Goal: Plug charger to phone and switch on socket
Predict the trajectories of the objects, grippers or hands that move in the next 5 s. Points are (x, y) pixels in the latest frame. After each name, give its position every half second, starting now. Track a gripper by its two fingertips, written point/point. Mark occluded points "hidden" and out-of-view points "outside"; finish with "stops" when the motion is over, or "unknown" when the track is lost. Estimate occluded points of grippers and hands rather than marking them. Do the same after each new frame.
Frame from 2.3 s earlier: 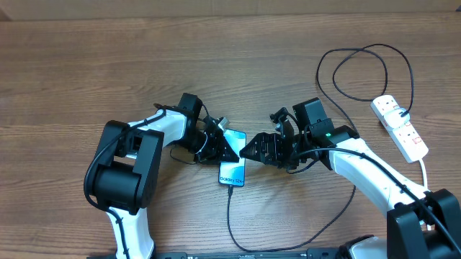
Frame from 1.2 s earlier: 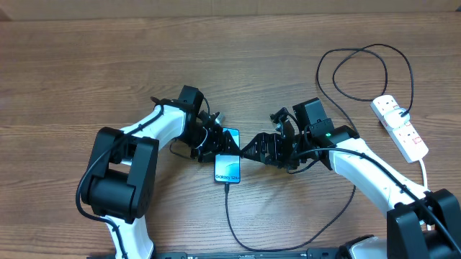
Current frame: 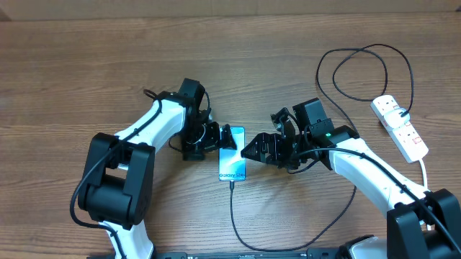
robot's left gripper: (203, 159)/(231, 150) (161, 152)/(194, 150) (146, 133)/(181, 132) (93, 129)/(139, 113) (44, 188)/(96, 160) (50, 213)/(100, 187) (55, 220)/(102, 193) (40, 255)/(84, 226) (39, 258)/(81, 230) stops
robot's right gripper: (244, 155)/(267, 160) (244, 155)/(267, 160) (245, 155)/(267, 160) (245, 154)/(268, 160) (244, 149)/(265, 152) (266, 153)/(288, 161) (336, 130)/(367, 153) (416, 134)/(417, 135) (414, 129)/(414, 129) stops

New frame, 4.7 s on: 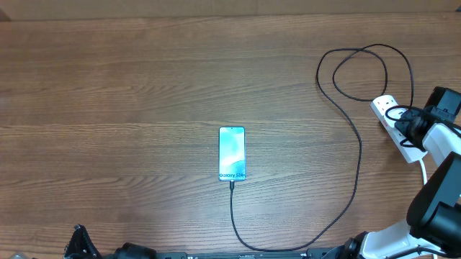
robot's left gripper: (39, 258)/(81, 230) (39, 258)/(81, 230) (39, 258)/(81, 230) (39, 258)/(81, 230) (39, 258)/(81, 230) outside/(78, 232) outside/(68, 250) (21, 244)/(46, 214) (91, 164)/(107, 144) (110, 170)/(130, 150) (110, 171)/(131, 150)
robot's right gripper: (412, 129)/(412, 129) (411, 125)/(411, 125) (410, 123)/(410, 123) (408, 124)/(408, 124) (400, 131)/(400, 131) (393, 127)/(393, 127) (313, 112)/(313, 112) (288, 117)/(288, 117) (302, 114)/(302, 114) (305, 114)/(305, 114) (287, 116)/(320, 126)

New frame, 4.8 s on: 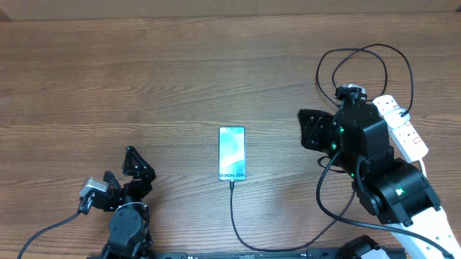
robot's left gripper: (110, 171)/(131, 150) (110, 171)/(131, 150) (110, 171)/(131, 150) (110, 171)/(131, 150) (110, 171)/(131, 150) (111, 171)/(131, 150) (110, 171)/(131, 150) (111, 171)/(131, 150) (111, 171)/(131, 150) (102, 174)/(122, 151) (96, 159)/(120, 142)
robot's right gripper: (301, 114)/(310, 117) (287, 127)/(320, 136) (290, 115)/(327, 120) (342, 123)/(378, 130) (342, 134)/(377, 129) (346, 138)/(381, 134) (337, 141)/(369, 143) stops

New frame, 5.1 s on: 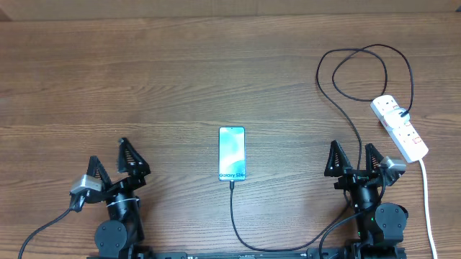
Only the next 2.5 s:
robot's left gripper: (97, 155)/(125, 140) (126, 152)/(164, 152) stops

